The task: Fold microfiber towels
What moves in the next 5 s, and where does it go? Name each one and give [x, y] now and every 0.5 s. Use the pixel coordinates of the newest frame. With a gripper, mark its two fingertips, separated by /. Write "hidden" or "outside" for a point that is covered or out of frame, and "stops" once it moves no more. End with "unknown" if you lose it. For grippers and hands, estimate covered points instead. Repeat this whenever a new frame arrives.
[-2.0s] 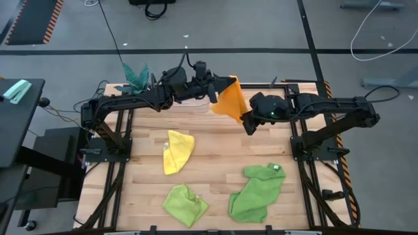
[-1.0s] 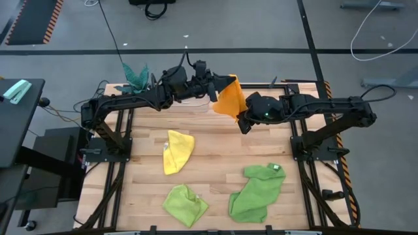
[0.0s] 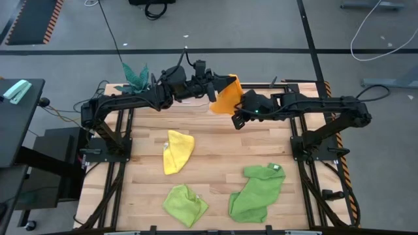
orange microfiber towel: [228, 98] [231, 97] [238, 97] [258, 111] [257, 110] [251, 106] [251, 107] [251, 107] [248, 104] stops
robot's left gripper: [235, 77]/[235, 77] [234, 74]/[234, 74] [233, 73]/[233, 73] [227, 92]/[230, 97] [231, 109]/[233, 115] [232, 116]/[235, 122] [231, 108]/[234, 114] [232, 110]/[235, 116] stops
robot's right gripper: [235, 111]/[237, 110] [242, 109]/[242, 109] [261, 102]/[261, 102] [269, 90]/[269, 90] [266, 86]/[266, 86] [264, 84]/[264, 84] [262, 88]/[262, 88] [263, 81]/[263, 81] [259, 82]/[259, 82] [258, 81]/[258, 81] [257, 80]/[257, 80]

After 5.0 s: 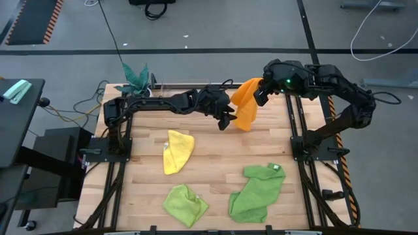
orange microfiber towel: [245, 104] [244, 104] [243, 104] [243, 104] [247, 105] [247, 108] [242, 113] [239, 116] [236, 109] [237, 101] [236, 118]
robot's left gripper: [234, 112]/[237, 118] [234, 110]/[236, 116] [235, 114]/[237, 120] [237, 117]/[238, 119] [236, 110]/[236, 110] [218, 91]/[218, 91] [213, 89]/[213, 89] [206, 95]/[206, 95] [206, 84]/[206, 84] [205, 94]/[205, 94] [206, 122]/[206, 122]
robot's right gripper: [257, 80]/[257, 80] [254, 81]/[254, 81] [254, 80]/[254, 80] [254, 80]/[254, 80] [265, 78]/[265, 78] [274, 95]/[274, 95] [273, 107]/[273, 107] [275, 120]/[275, 120] [276, 101]/[276, 101] [277, 100]/[277, 100] [274, 130]/[274, 130]

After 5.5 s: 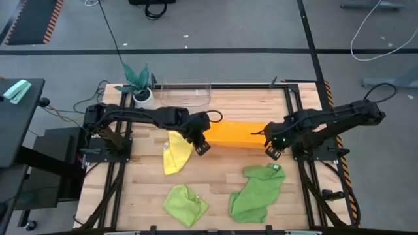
orange microfiber towel: [236, 134] [235, 138] [236, 134] [239, 110] [234, 106] [235, 116] [237, 127] [234, 135] stops
robot's left gripper: [205, 144]/[205, 145] [204, 152]/[204, 152] [211, 132]/[211, 132] [206, 96]/[206, 96] [199, 95]/[199, 95] [199, 103]/[199, 104] [200, 122]/[200, 122] [202, 137]/[202, 137] [201, 133]/[201, 133] [200, 127]/[200, 127] [200, 124]/[200, 124]
robot's right gripper: [274, 149]/[274, 149] [273, 155]/[273, 155] [273, 144]/[273, 144] [277, 111]/[277, 111] [275, 102]/[275, 102] [273, 113]/[273, 113] [276, 129]/[276, 129] [271, 145]/[271, 145] [267, 139]/[267, 139] [267, 130]/[267, 130] [265, 128]/[265, 128]

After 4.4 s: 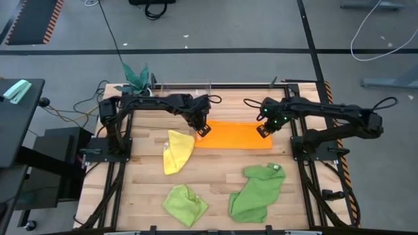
robot's left gripper: [200, 127]/[200, 127] [200, 124]/[200, 124] [197, 122]/[198, 123] [200, 118]/[202, 120] [206, 123]/[208, 125] [210, 121]/[212, 123] [210, 121]/[212, 123] [210, 121]/[212, 123] [205, 120]/[206, 122] [203, 125]/[206, 127] [203, 125]/[207, 129]
robot's right gripper: [267, 130]/[267, 130] [265, 129]/[265, 129] [267, 127]/[268, 126] [266, 123]/[271, 121] [273, 124]/[279, 122] [265, 125]/[269, 124] [269, 123]/[270, 123] [277, 118]/[278, 118] [275, 124]/[275, 124] [271, 131]/[274, 131] [269, 130]/[272, 131]

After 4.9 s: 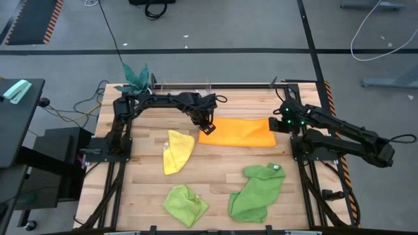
robot's right gripper: [269, 130]/[273, 131] [267, 128]/[271, 129] [272, 131]/[276, 132] [273, 133]/[277, 134] [270, 133]/[274, 134] [267, 134]/[270, 135] [263, 135]/[267, 136] [263, 134]/[266, 134] [263, 128]/[263, 128] [260, 123]/[260, 123] [250, 126]/[250, 126]

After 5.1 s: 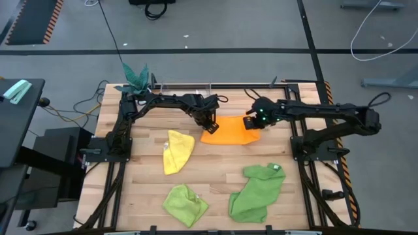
orange microfiber towel: [231, 130] [229, 132] [228, 134] [225, 136] [221, 136] [219, 137] [217, 137] [216, 138] stops
robot's left gripper: [206, 126]/[209, 128] [211, 128]/[213, 130] [213, 133]/[214, 134] [211, 130]/[213, 131] [201, 116]/[203, 117] [193, 112]/[195, 114] [188, 118]/[189, 119] stops
robot's right gripper: [247, 126]/[247, 126] [233, 122]/[233, 122] [229, 130]/[229, 130] [228, 131]/[228, 131] [225, 131]/[225, 131] [223, 131]/[223, 131] [213, 135]/[213, 135] [207, 138]/[207, 138] [205, 140]/[207, 139] [203, 134]/[206, 132] [218, 131]/[222, 128]

